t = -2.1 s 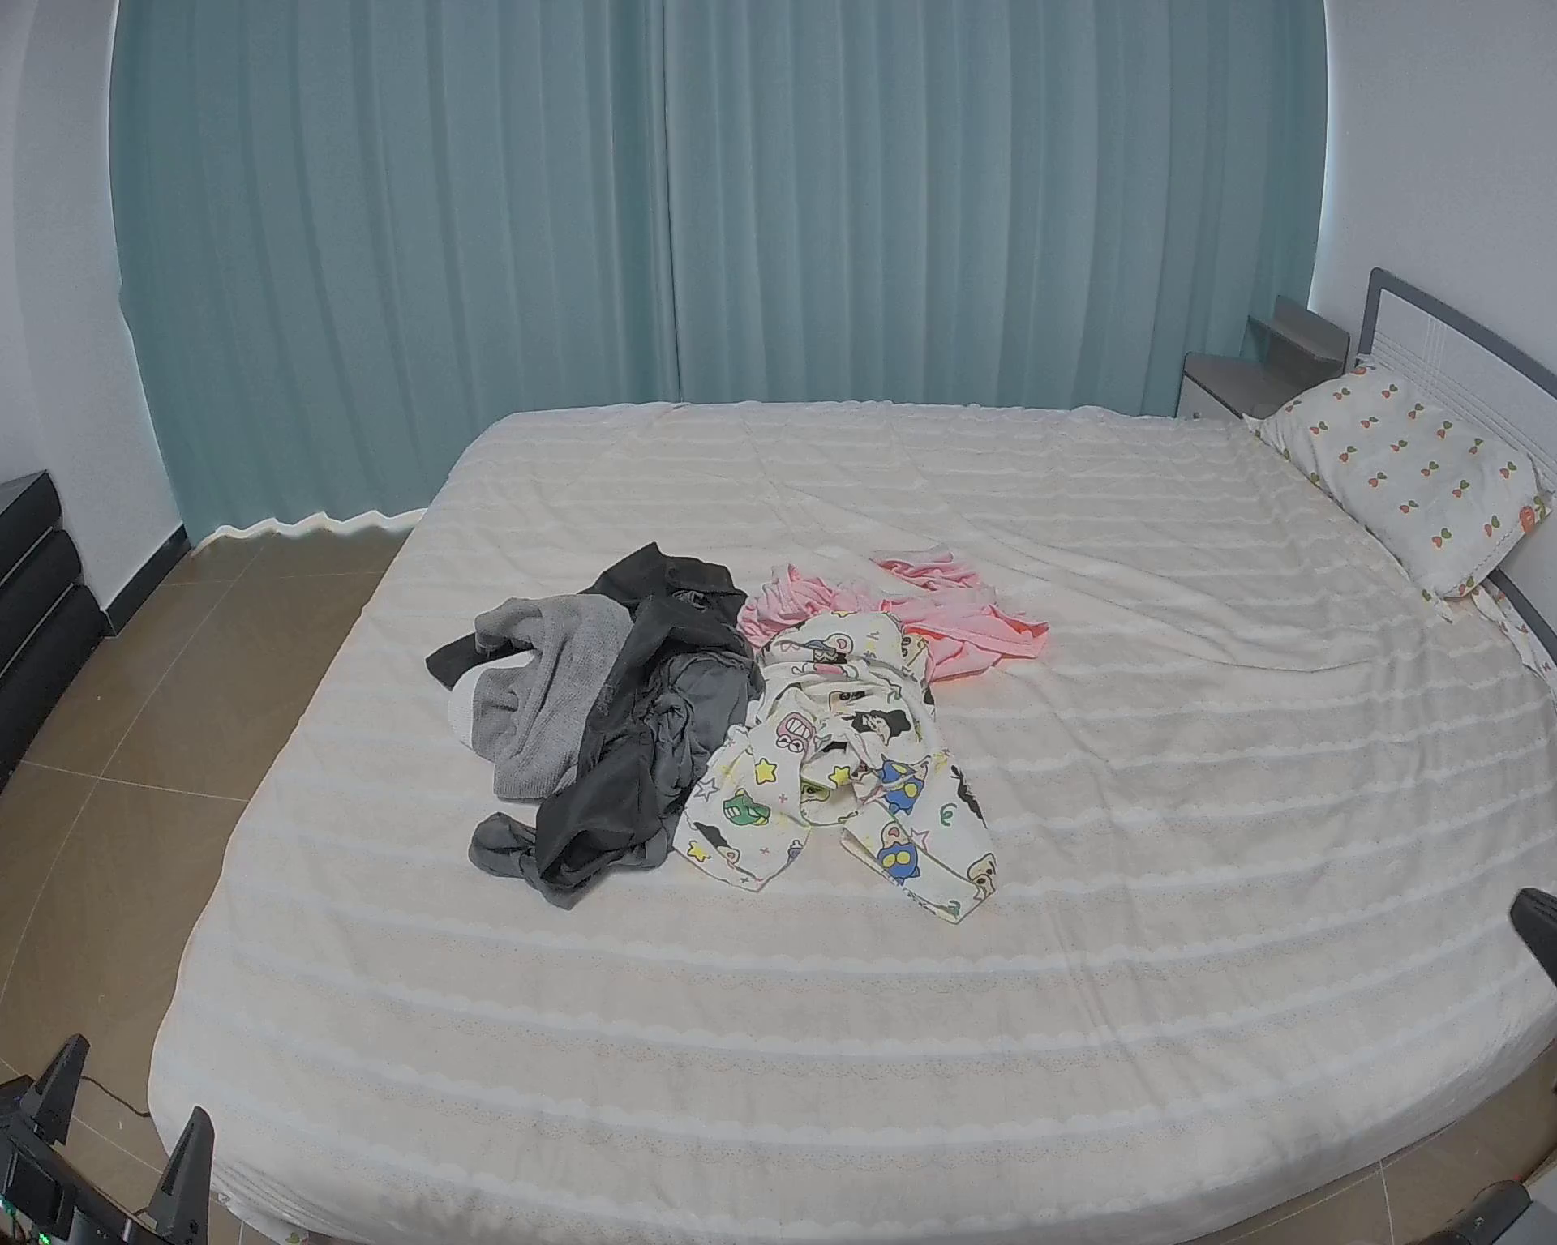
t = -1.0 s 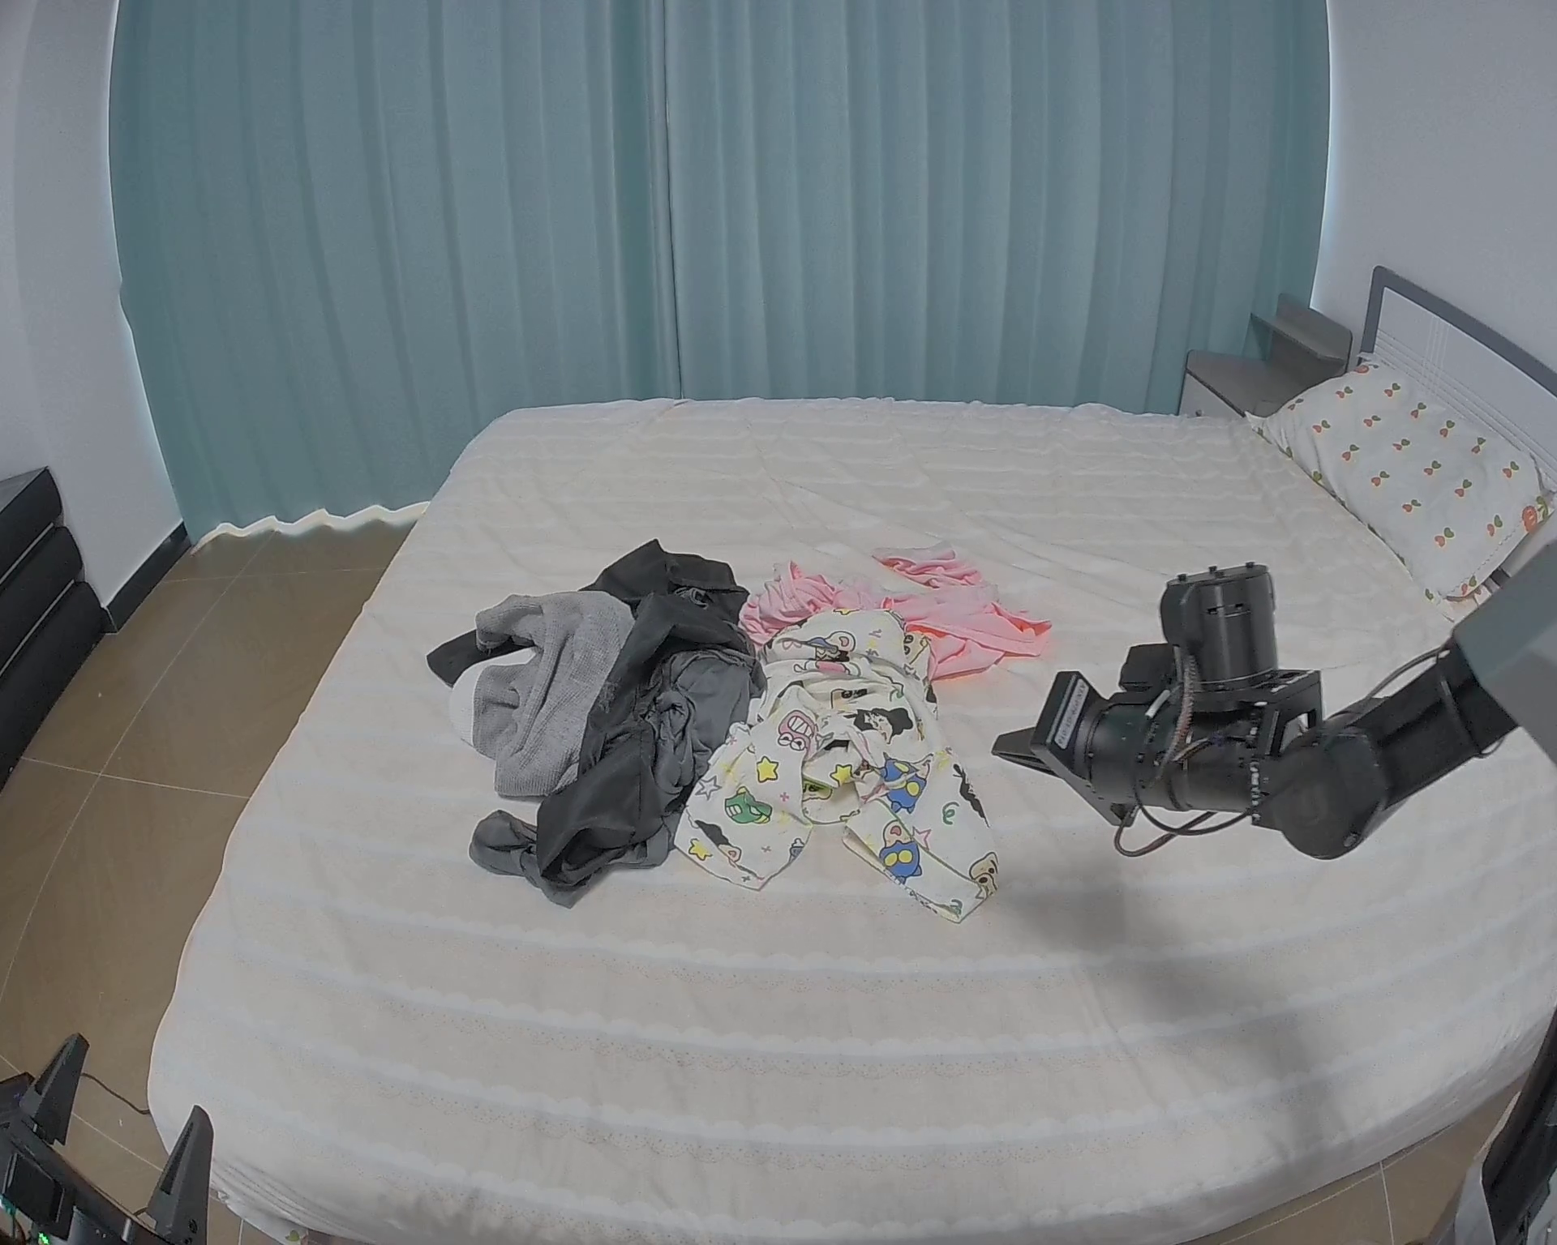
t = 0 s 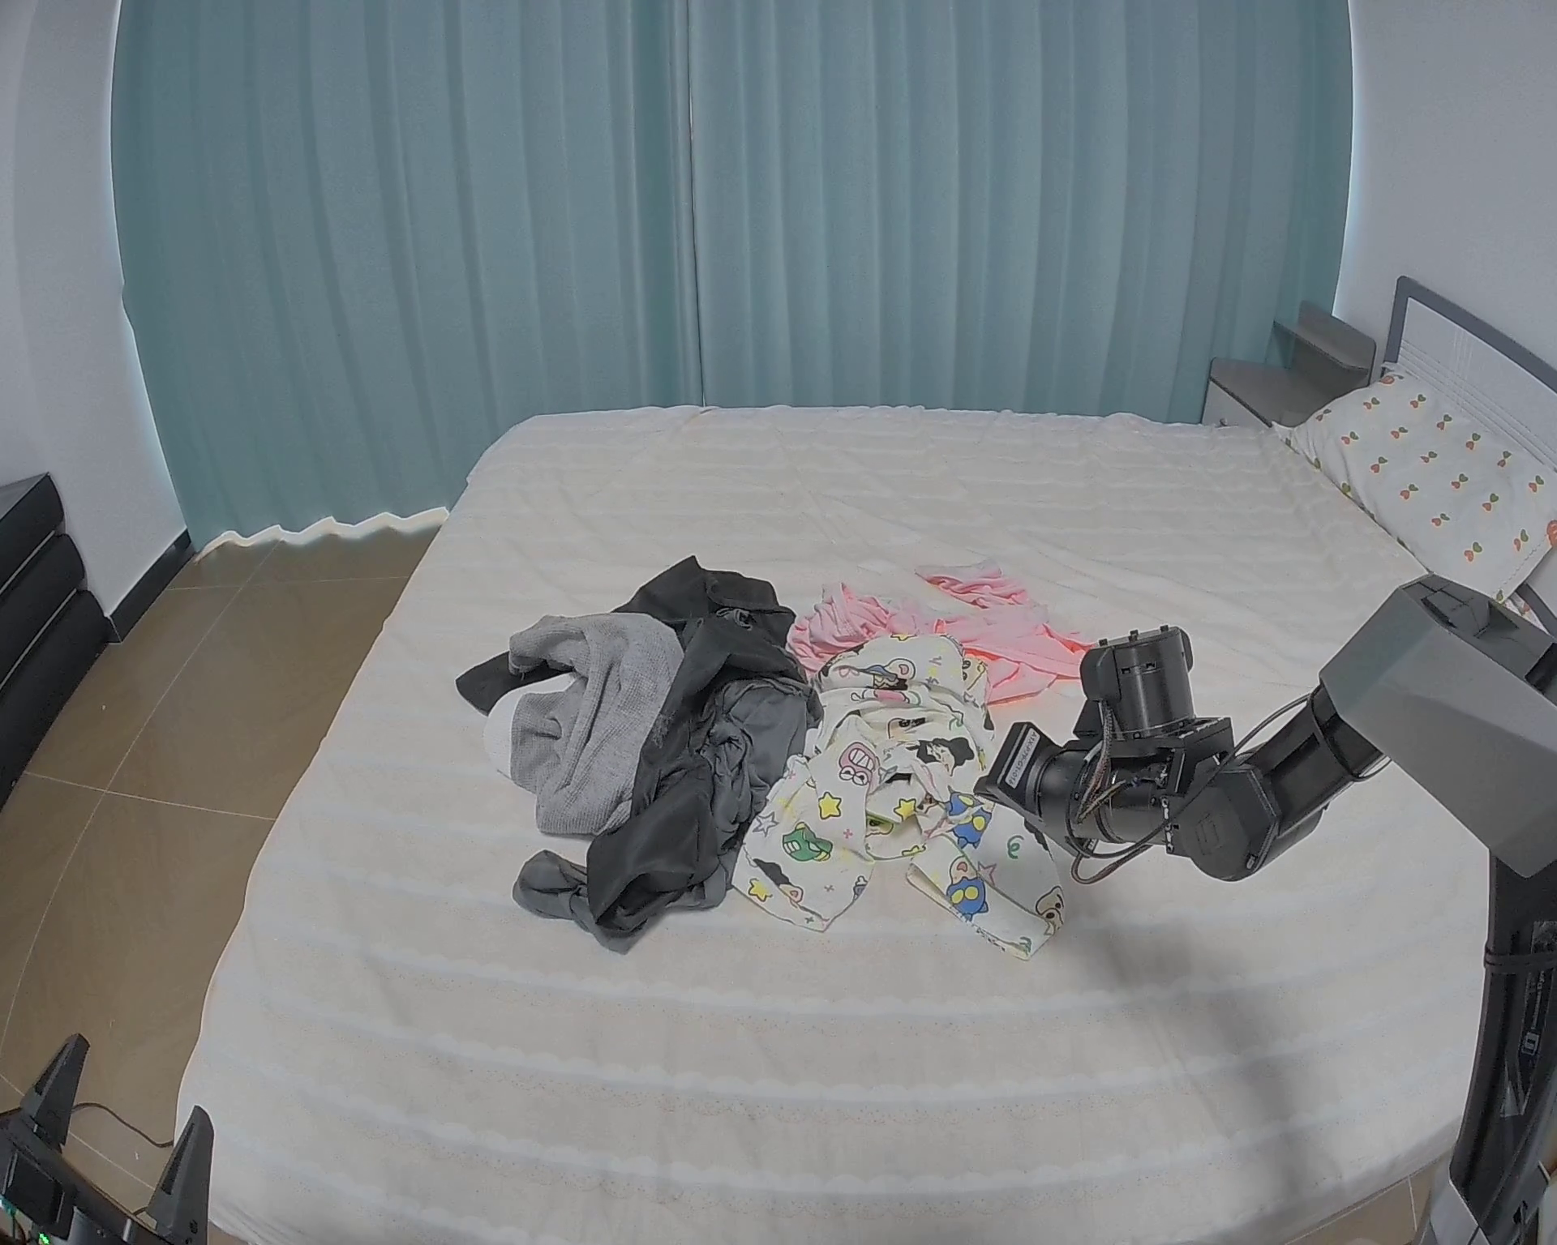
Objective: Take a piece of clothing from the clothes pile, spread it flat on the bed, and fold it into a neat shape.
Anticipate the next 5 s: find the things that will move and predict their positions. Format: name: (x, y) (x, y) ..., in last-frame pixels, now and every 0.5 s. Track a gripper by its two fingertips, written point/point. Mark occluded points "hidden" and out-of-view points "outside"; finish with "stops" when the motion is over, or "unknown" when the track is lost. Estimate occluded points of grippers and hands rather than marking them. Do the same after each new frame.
cartoon-print white shirt: (895, 783) (895, 789) (895, 794) (895, 795) (895, 795) (894, 795) (893, 794) (893, 791) (910, 792) (942, 781) (992, 735)
robot's left gripper: (87, 1041)/(200, 1110) (87, 1041)/(200, 1110) (87, 1041)/(200, 1110) (87, 1041)/(200, 1110) (87, 1041)/(200, 1110) (87, 1041)/(200, 1110) (87, 1041)/(200, 1110) (87, 1041)/(200, 1110) (85, 1039)/(200, 1110) outside/(49, 1006) (95, 847)/(139, 950)
robot's right gripper: (984, 789)/(988, 791) (1016, 839)/(1020, 841) (1036, 861)/(1065, 877) (1000, 885)/(1084, 919) (959, 926)/(1050, 950) (970, 906)/(1031, 924) (1004, 914)/(1009, 916) (1033, 877)/(1038, 880) (1089, 772)/(1093, 775) (1118, 656)/(1122, 660) (1138, 483)/(1142, 488)

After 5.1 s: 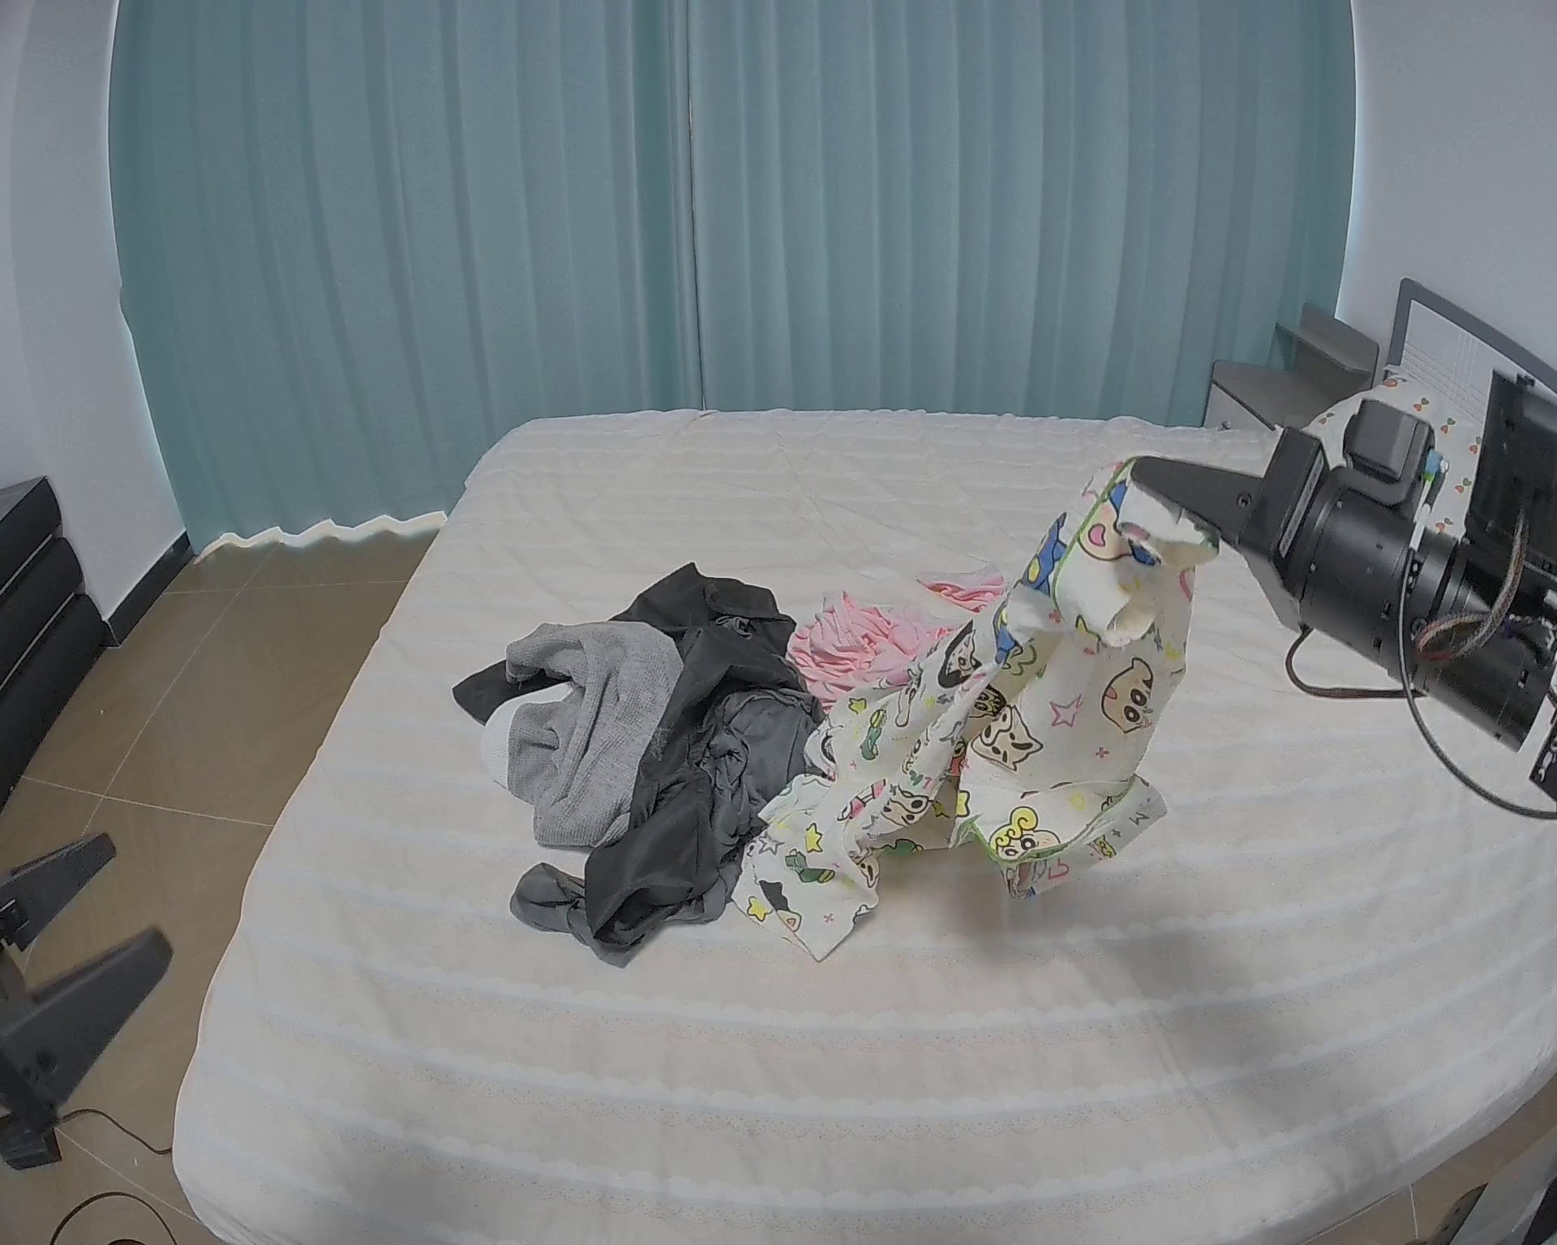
cartoon-print white shirt: (1002, 725) (1010, 693) (994, 699) (975, 692) (960, 686) (944, 676) (959, 717) (978, 768) (922, 730) (859, 643) (839, 620)
robot's left gripper: (126, 839)/(179, 916) (366, 914)/(457, 983) (613, 916)/(730, 955) (744, 938)/(859, 958) (784, 927)/(900, 942) (777, 918)/(890, 928) (790, 948)/(795, 948) (663, 814)/(668, 813) (596, 577)/(601, 574) (529, 363)/(533, 358) (506, 371)/(511, 366)
robot's right gripper: (1141, 443)/(1145, 449) (1119, 309)/(1123, 316) (1070, 349)/(1074, 357) (1017, 321)/(1020, 330) (983, 310)/(987, 320) (956, 286)/(960, 296) (1003, 320)/(1007, 329) (1138, 439)/(1141, 446) (1179, 438)/(1182, 444) (1194, 287)/(1197, 293) (1183, 300)/(1186, 306)

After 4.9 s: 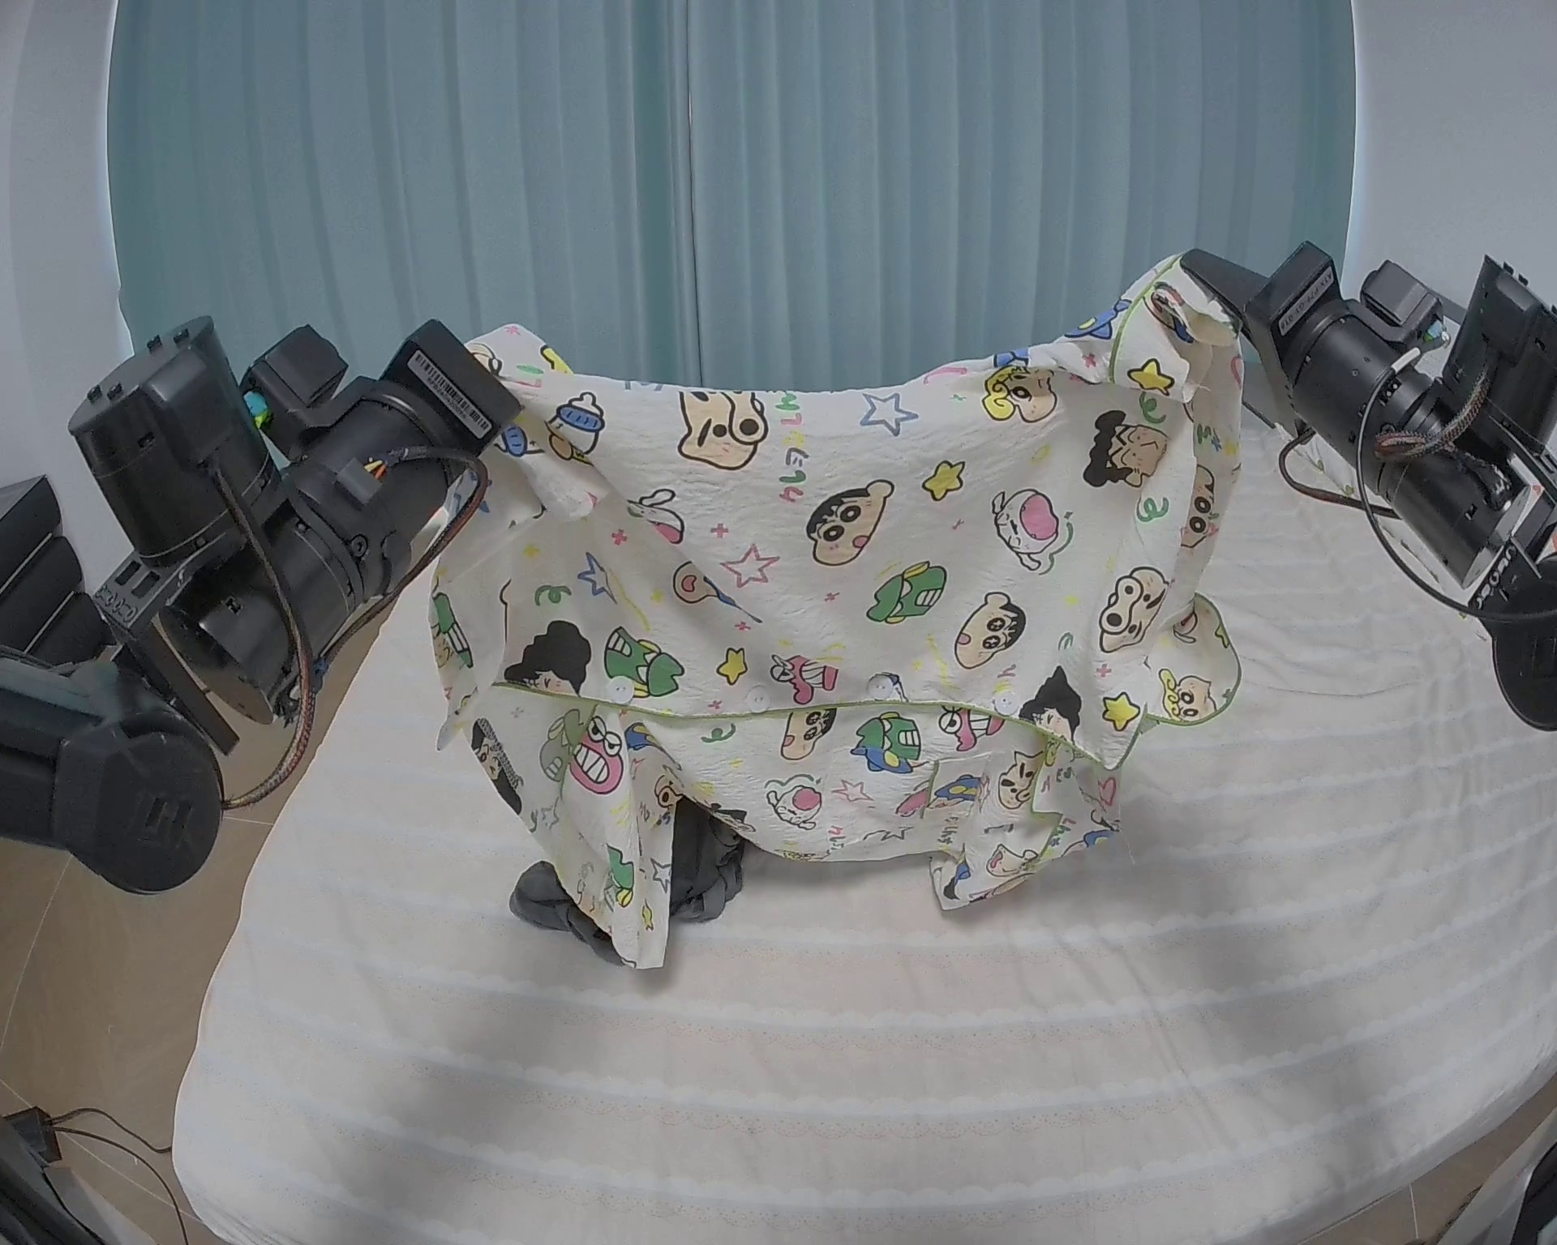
cartoon-print white shirt: (839, 608) (848, 660) (871, 700) (864, 681) (862, 712) (863, 763) (893, 784) (924, 806) (951, 819) (968, 822) (973, 824)
robot's left gripper: (508, 358)/(512, 354) (546, 500)/(550, 497) (544, 540)/(550, 537) (513, 522)/(517, 518) (515, 532)/(520, 528) (598, 591)/(604, 588) (659, 593)/(666, 590) (716, 662)/(723, 660) (748, 686)/(754, 684) (742, 670)/(749, 668) (715, 656)/(722, 654)
robot's right gripper: (1188, 275)/(1191, 282) (1171, 344)/(1175, 351) (1166, 397)/(1169, 404) (1177, 362)/(1181, 369) (1187, 381)/(1190, 388) (1179, 481)/(1183, 487) (1227, 444)/(1230, 450) (1248, 491)/(1251, 497) (1298, 489)/(1300, 495) (1327, 463)/(1330, 469) (1330, 468)/(1332, 474)

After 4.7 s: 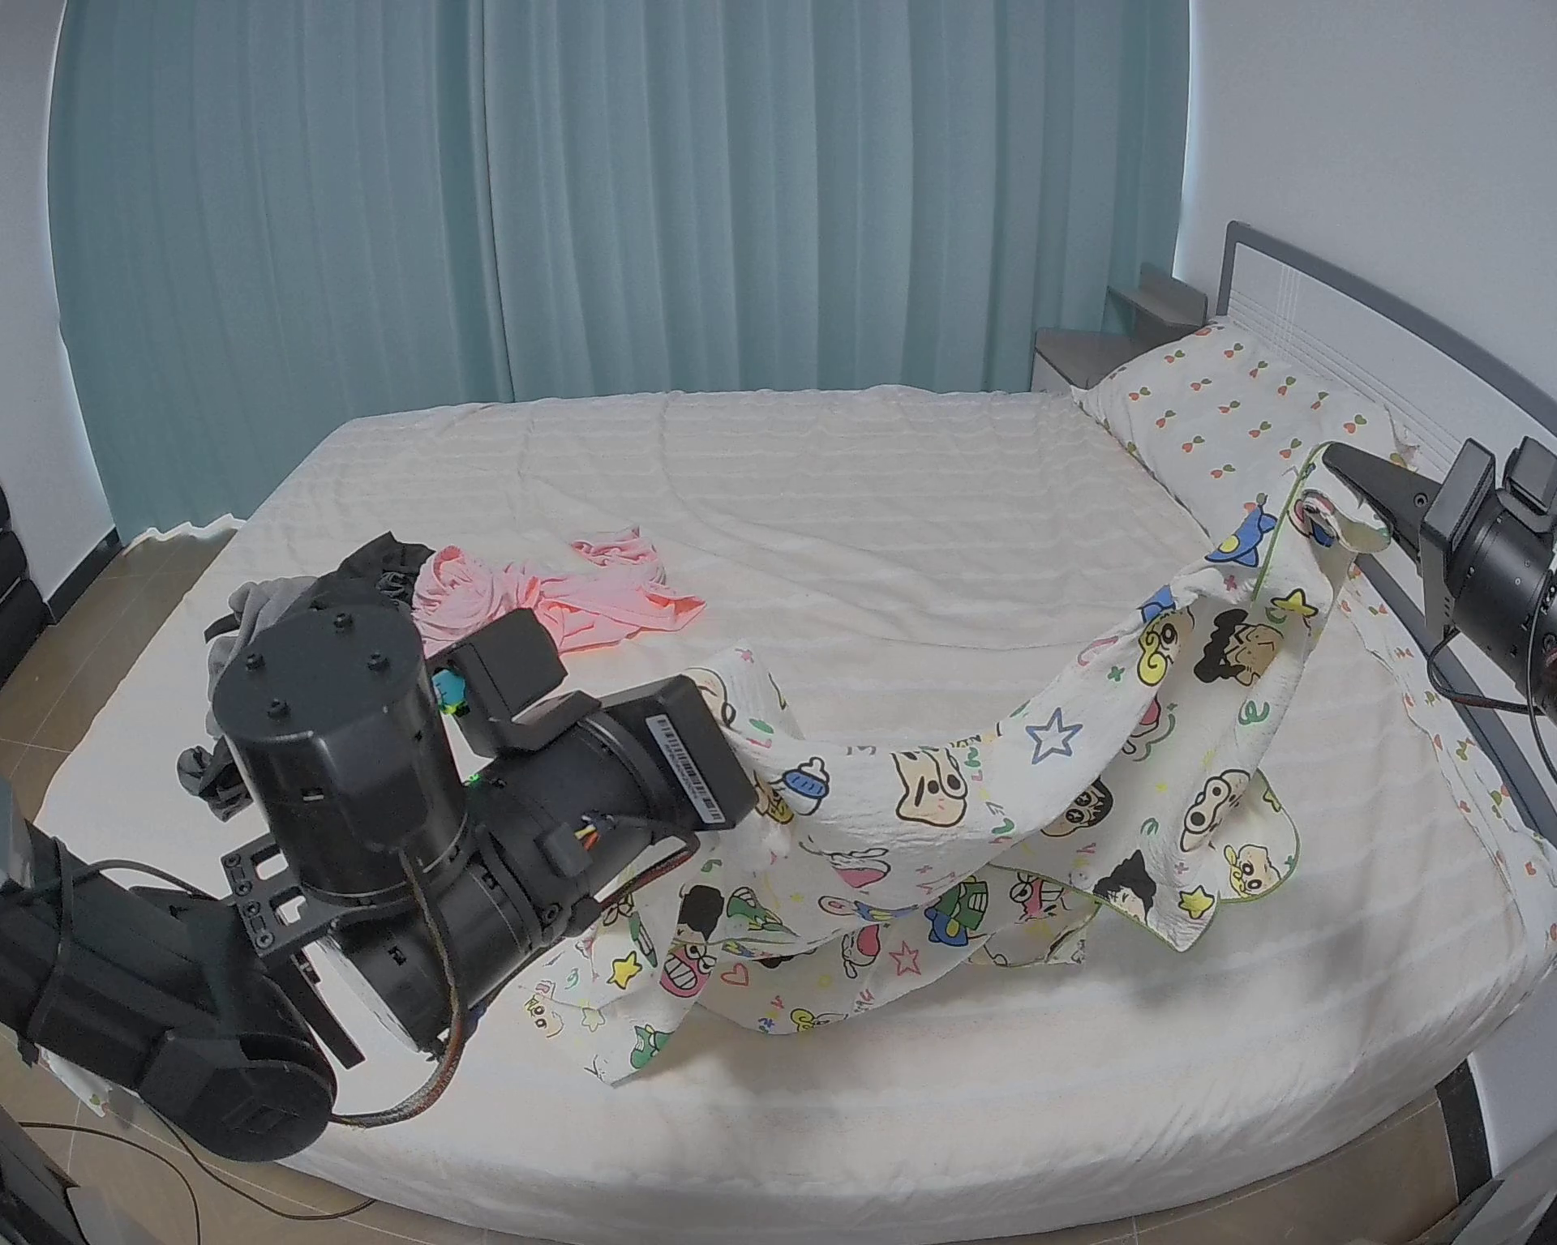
cartoon-print white shirt: (973, 822) (973, 826) (993, 811) (988, 842) (961, 866) (937, 851) (911, 854) (892, 872) (883, 899) (874, 915) (869, 941)
robot's left gripper: (737, 662)/(744, 660) (705, 649)/(712, 647) (652, 664)/(659, 662) (523, 635)/(529, 632) (512, 720)/(518, 719) (567, 648)/(573, 645) (599, 594)/(605, 592) (638, 605)/(643, 603) (646, 648)/(651, 646) (626, 667)/(668, 650) (557, 663)/(642, 622)
robot's right gripper: (1332, 450)/(1334, 457) (1332, 471)/(1334, 477) (1384, 460)/(1384, 466) (1499, 421)/(1496, 426) (1433, 483)/(1432, 488) (1296, 472)/(1298, 477) (1218, 456)/(1220, 460) (1149, 480)/(1152, 484) (1107, 526)/(1110, 530) (1071, 564)/(1088, 579) (1082, 541)/(1139, 597)

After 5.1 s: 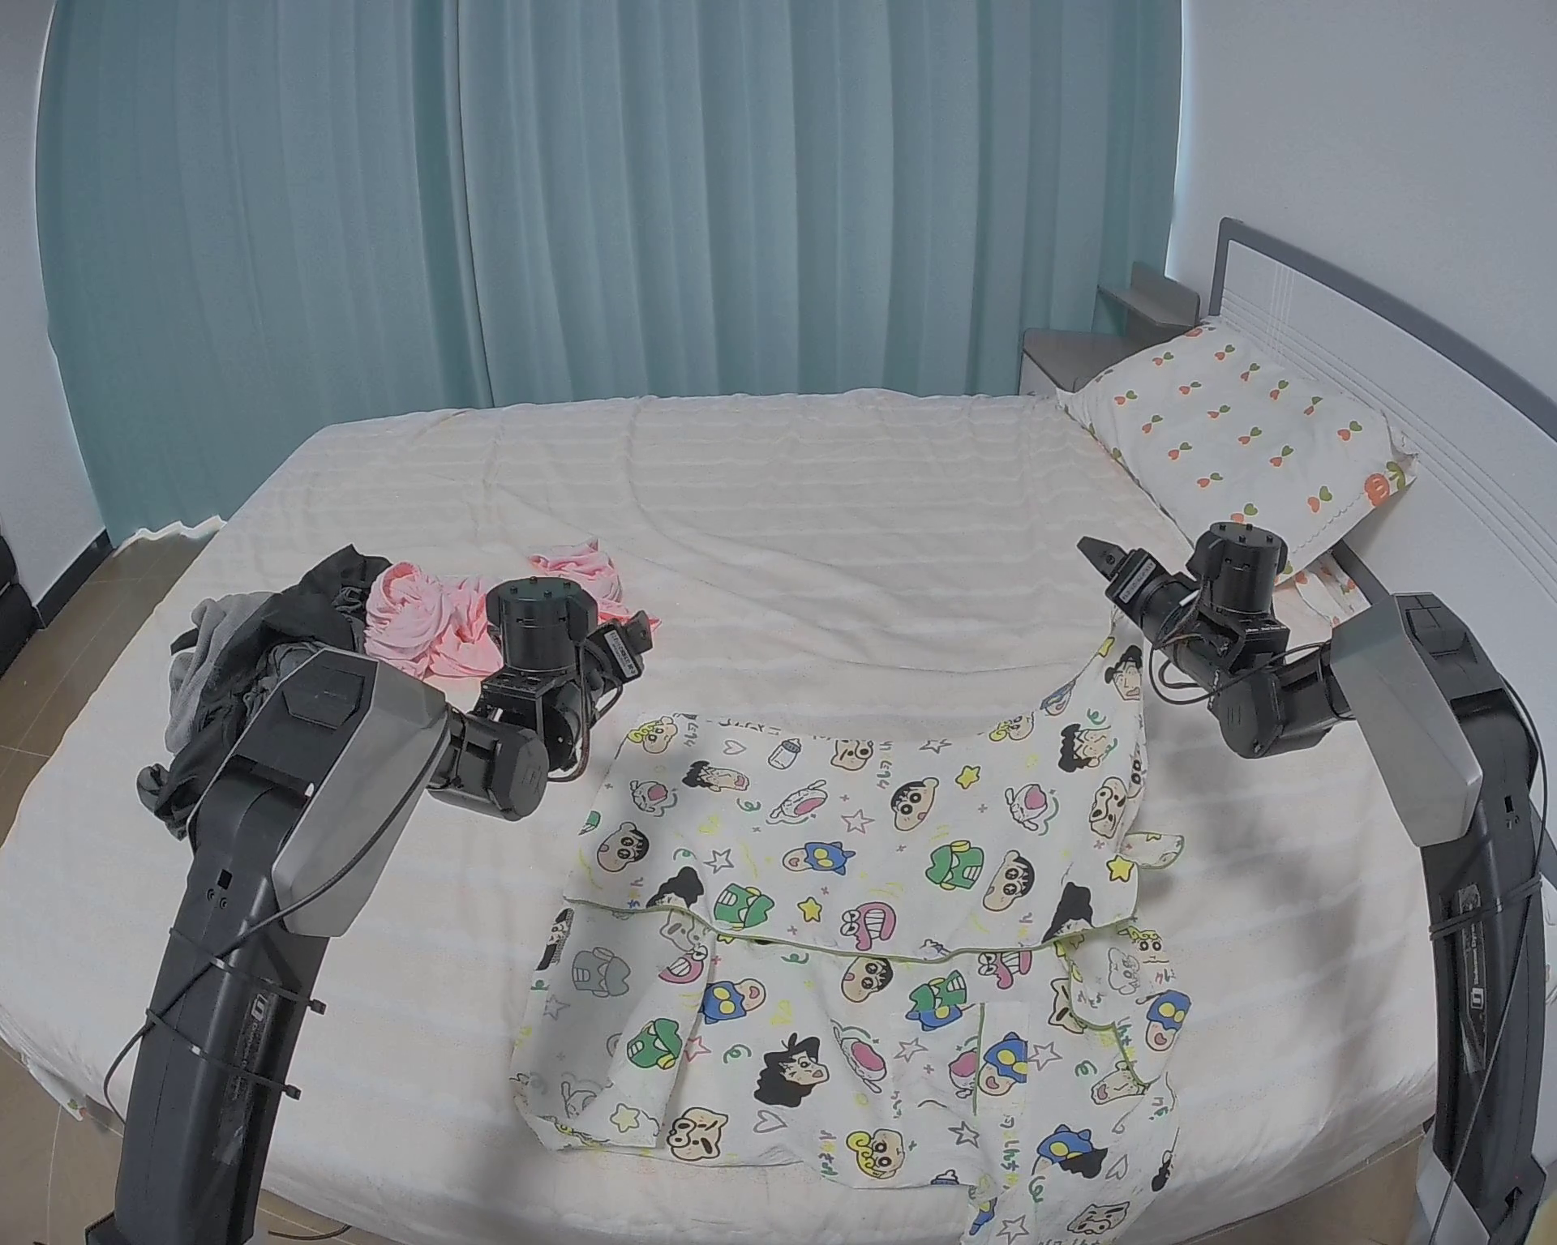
robot's left gripper: (544, 664)/(628, 624) (518, 683)/(603, 643) (532, 733)/(621, 688) (572, 845)/(667, 790) (578, 985)/(677, 924) (572, 1018)/(672, 958) (579, 1038)/(682, 983) (602, 1048)/(710, 997) (613, 1054)/(723, 999) (580, 1082)/(696, 1041) (613, 1082)/(730, 1048)
robot's right gripper: (1089, 557)/(1145, 612) (1114, 535)/(1162, 600) (1117, 574)/(1167, 645) (1154, 646)/(1212, 721) (1199, 834)/(1263, 896) (1168, 869)/(1231, 935) (1124, 893)/(1187, 958) stops

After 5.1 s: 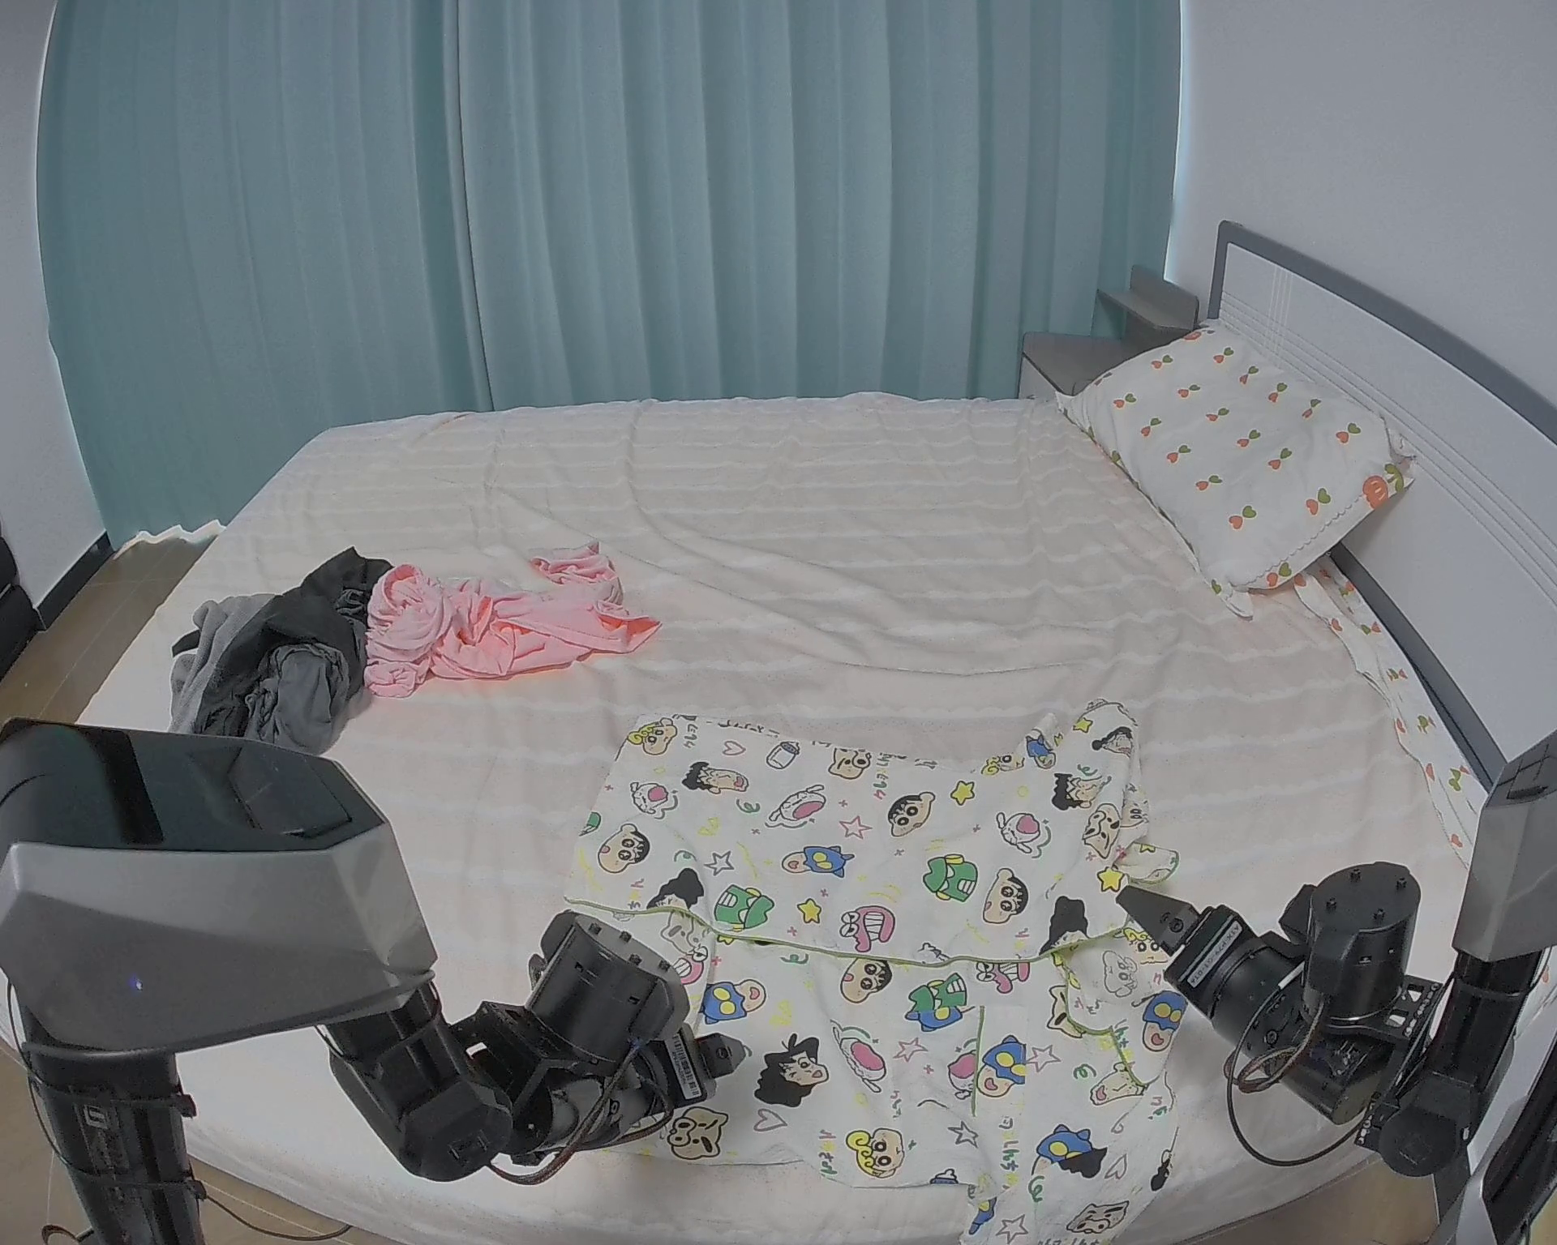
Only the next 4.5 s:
robot's left gripper: (613, 1087)/(730, 1053) (610, 1084)/(729, 1052) (631, 1048)/(636, 1047) (574, 965)/(579, 964) (531, 958)/(536, 957) (484, 981)/(539, 967) (480, 985)/(571, 933) (511, 983)/(570, 898) (520, 980)/(571, 896) (523, 1006)/(576, 925)
robot's right gripper: (1128, 894)/(1191, 959) (1128, 894)/(1192, 959) (1128, 894)/(1192, 959) (1128, 891)/(1191, 957) (1129, 890)/(1192, 956) (1132, 888)/(1196, 954) (1170, 880)/(1231, 934) (1172, 905)/(1242, 925) (1128, 884)/(1195, 902) (1114, 912)/(1181, 926)

